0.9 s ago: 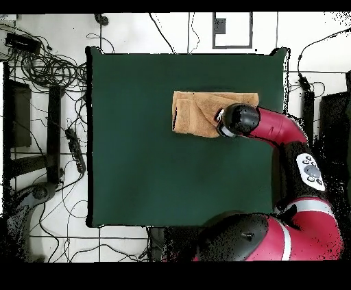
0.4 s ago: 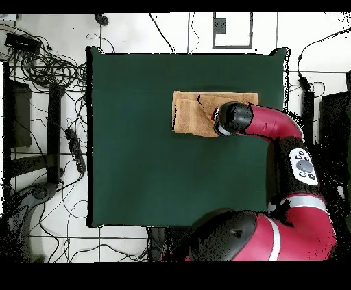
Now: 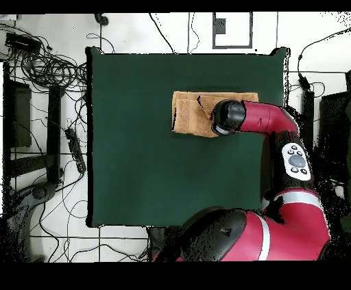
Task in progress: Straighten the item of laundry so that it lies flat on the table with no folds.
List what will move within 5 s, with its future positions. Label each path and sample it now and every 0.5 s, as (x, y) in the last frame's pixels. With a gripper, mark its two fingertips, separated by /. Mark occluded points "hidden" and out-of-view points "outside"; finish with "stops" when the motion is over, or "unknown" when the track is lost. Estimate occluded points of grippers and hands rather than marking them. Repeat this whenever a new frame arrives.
orange towel: (215, 114) (215, 114) (215, 113) (220, 110) (226, 101) (209, 102) (204, 105) (206, 114) (208, 122) (207, 129) (205, 131)
gripper: (225, 119)/(225, 119) (225, 119)/(225, 119) (226, 118)/(226, 118) (235, 110)/(235, 110) (237, 94)/(237, 94) (213, 96)/(213, 96) (208, 100)/(208, 100) (210, 107)/(210, 107) (216, 117)/(216, 117) (221, 124)/(221, 124) (219, 125)/(219, 125)

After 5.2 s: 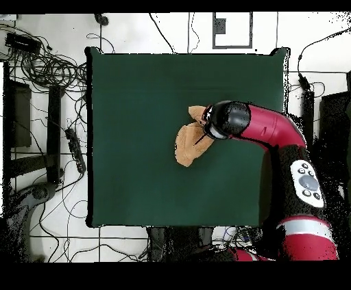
orange towel: (205, 131) (205, 130) (210, 127) (228, 123) (243, 125) (248, 131) stops
gripper: (218, 121)/(218, 121) (215, 116)/(215, 116) (227, 119)/(227, 119) (245, 117)/(245, 117) (273, 124)/(273, 124) (269, 129)/(279, 136) (264, 128)/(274, 135) (246, 123)/(257, 129) (231, 124)/(241, 128) (222, 130)/(232, 134) (218, 132)/(227, 136)

